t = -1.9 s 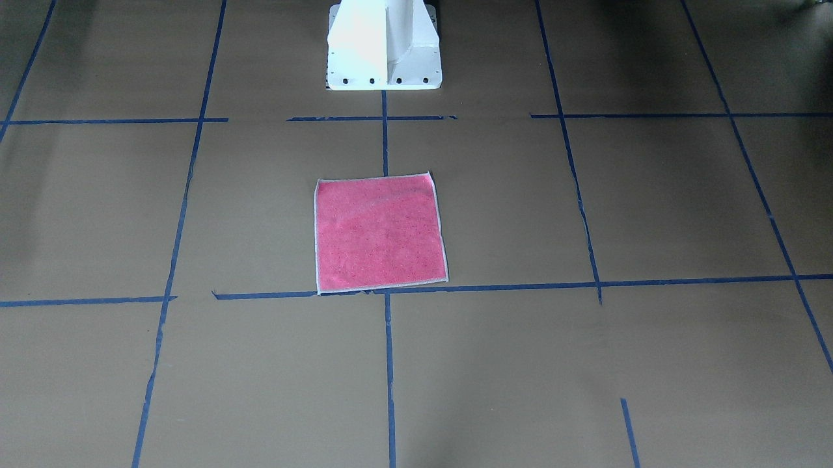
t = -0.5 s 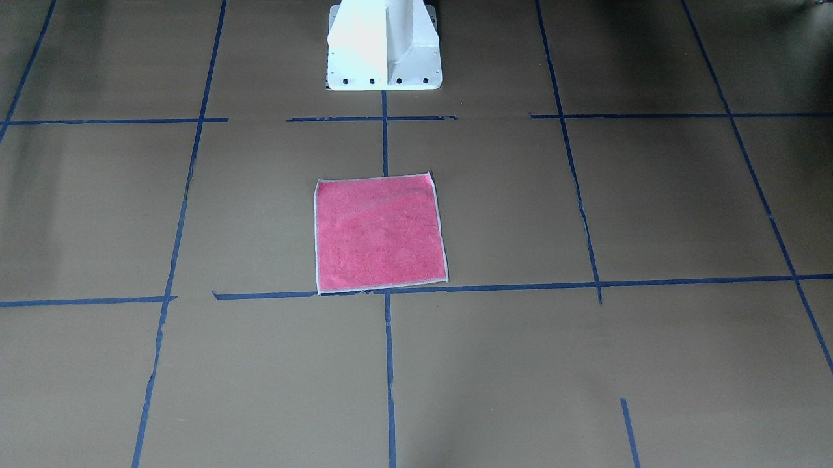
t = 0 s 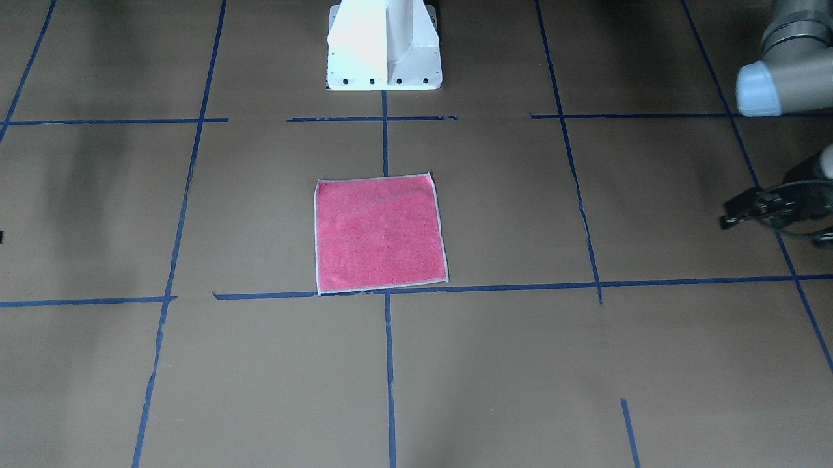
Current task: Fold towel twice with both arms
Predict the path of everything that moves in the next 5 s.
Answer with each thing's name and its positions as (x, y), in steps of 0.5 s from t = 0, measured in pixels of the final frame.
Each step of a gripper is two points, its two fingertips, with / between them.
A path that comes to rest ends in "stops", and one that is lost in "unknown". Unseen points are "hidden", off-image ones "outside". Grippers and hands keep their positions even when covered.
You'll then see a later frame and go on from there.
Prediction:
robot's left gripper: (771, 225)/(722, 224) (621, 228)/(574, 232) (496, 193)/(453, 206) (447, 163)/(411, 184) (439, 155)/(407, 178) (443, 160)/(412, 183) (447, 166)/(416, 189) (447, 167)/(417, 190) (443, 170)/(418, 187) (439, 174)/(423, 185) (436, 174)/(424, 183)
robot's right gripper: (2, 238)/outside (133, 242)/(77, 248) (251, 204)/(202, 199) (304, 184)/(260, 174) (330, 184)/(289, 173) (341, 195)/(300, 185) (343, 200)/(302, 190) stops

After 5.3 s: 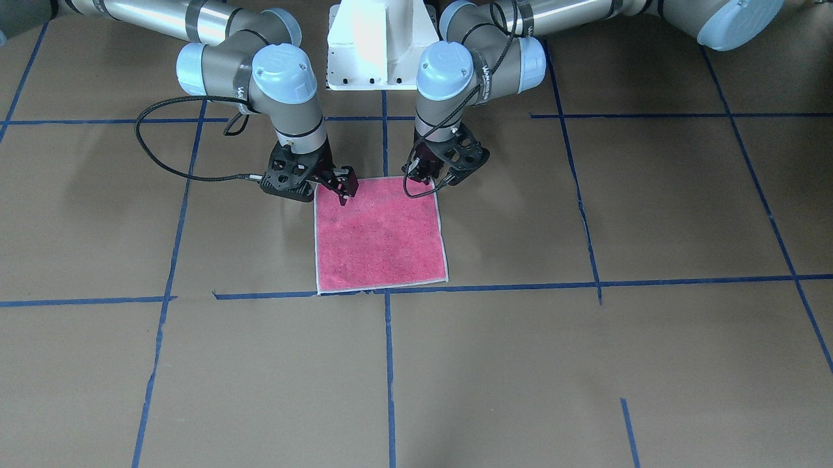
robot's right gripper: (343, 202)/(302, 192) (343, 202)/(302, 192) (341, 204)/(300, 192) (338, 204)/(299, 191) (344, 201)/(306, 188) (345, 197)/(306, 185) (343, 194)/(304, 181) (335, 194)/(307, 185) (329, 193)/(313, 188) (322, 190)/(321, 190) (321, 188)/(320, 188)

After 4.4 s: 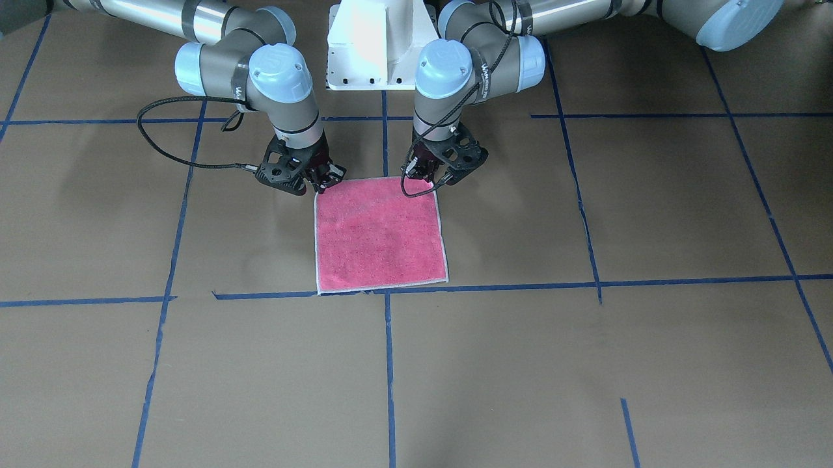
robot's left gripper: (428, 179)/(428, 179) (428, 179)/(427, 179) (425, 182)/(425, 182) (429, 191)/(429, 192) (432, 199)/(432, 199) (431, 200)/(431, 200) (426, 192)/(426, 192) (425, 183)/(425, 183) (426, 178)/(425, 178) (428, 172)/(427, 172) (428, 171)/(427, 171)
robot's right gripper: (322, 191)/(321, 190) (321, 188)/(320, 188) (320, 190)/(319, 190) (314, 200)/(314, 199) (313, 204)/(313, 204) (312, 209)/(312, 209) (316, 204)/(316, 204) (312, 192)/(312, 192) (310, 188)/(309, 187) (308, 183)/(308, 182) (310, 176)/(309, 176)

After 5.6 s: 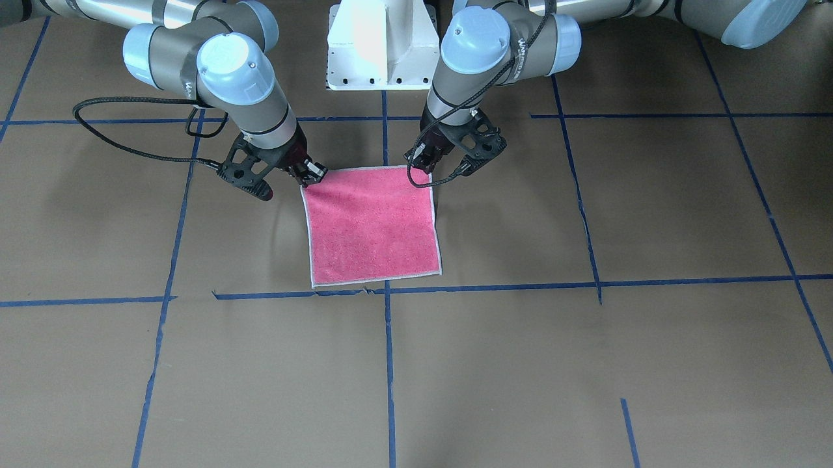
pink and grey towel: (372, 226) (372, 231) (371, 236) (371, 241) (372, 246) (372, 251) stops
robot's left gripper: (427, 170)/(427, 170) (430, 180)/(430, 181) (427, 192)/(427, 192) (424, 205)/(424, 205) (423, 208)/(423, 208) (425, 224)/(425, 224) (431, 235)/(431, 236) (429, 242)/(428, 243) (440, 240)/(425, 256) (476, 235)/(446, 261) (501, 218)/(465, 235)
robot's right gripper: (307, 183)/(306, 183) (307, 197)/(307, 196) (305, 202)/(305, 202) (304, 209)/(304, 209) (307, 220)/(306, 219) (305, 234)/(304, 233) (305, 248)/(304, 248) (306, 254)/(305, 253) (305, 267)/(289, 258) (259, 303)/(217, 279) (183, 302)/(136, 284)

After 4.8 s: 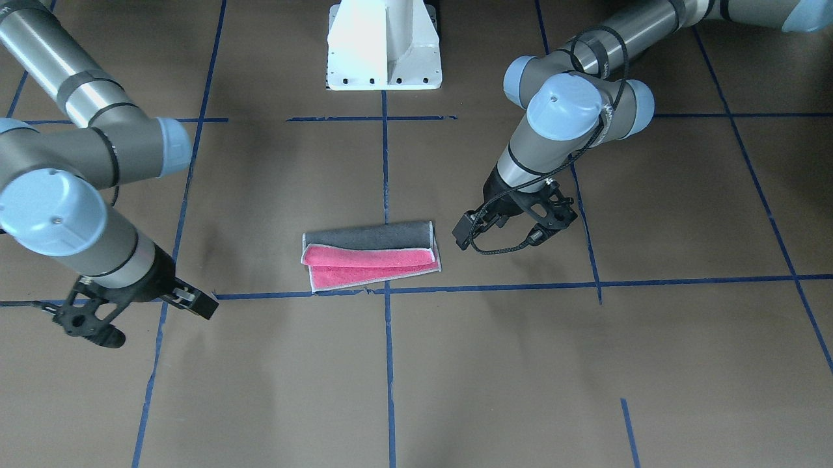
robot's left gripper: (495, 226)/(461, 247) (494, 211)/(456, 224) (460, 213)/(425, 223) (447, 222)/(427, 227) (438, 227)/(421, 232) (433, 228)/(420, 232) (433, 226)/(421, 230) (426, 227)/(423, 228) (421, 226)/(420, 227) (408, 222)/(407, 222) (379, 219)/(378, 219)
robot's right gripper: (211, 311)/(166, 289) (162, 287)/(115, 271) (155, 280)/(108, 265) stops

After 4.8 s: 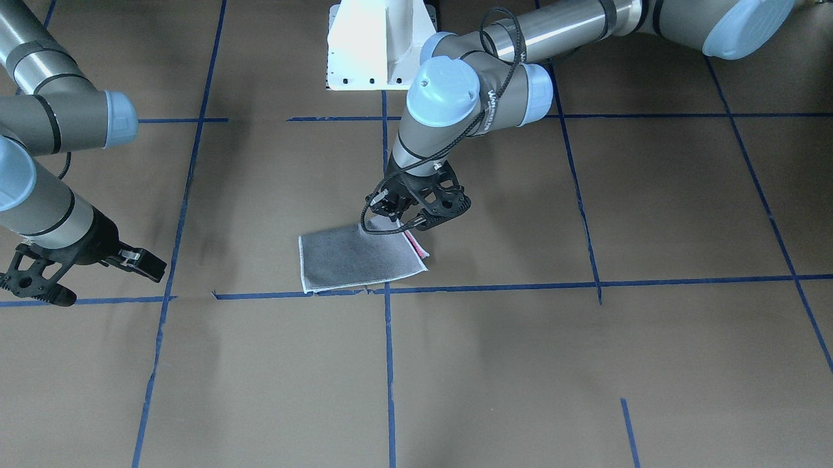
pink and grey towel: (363, 255) (351, 257) (344, 256) (340, 255) (336, 255) stops
robot's left gripper: (393, 217)/(392, 218) (360, 227)/(359, 228) (338, 234)/(337, 234) (323, 230)/(322, 230) (308, 230)/(307, 230) (305, 231)/(302, 232) (318, 225)/(280, 232) (374, 230)/(323, 235) (539, 254)/(486, 252) (732, 262)/(676, 253) outside/(805, 210)
robot's right gripper: (159, 276)/(112, 262) (158, 275)/(111, 261) (154, 270)/(107, 256) (150, 262)/(103, 249) (143, 255)/(97, 241) (139, 251)/(93, 237) (138, 251)/(92, 236) (133, 250)/(85, 239) (56, 255)/outside outside outside

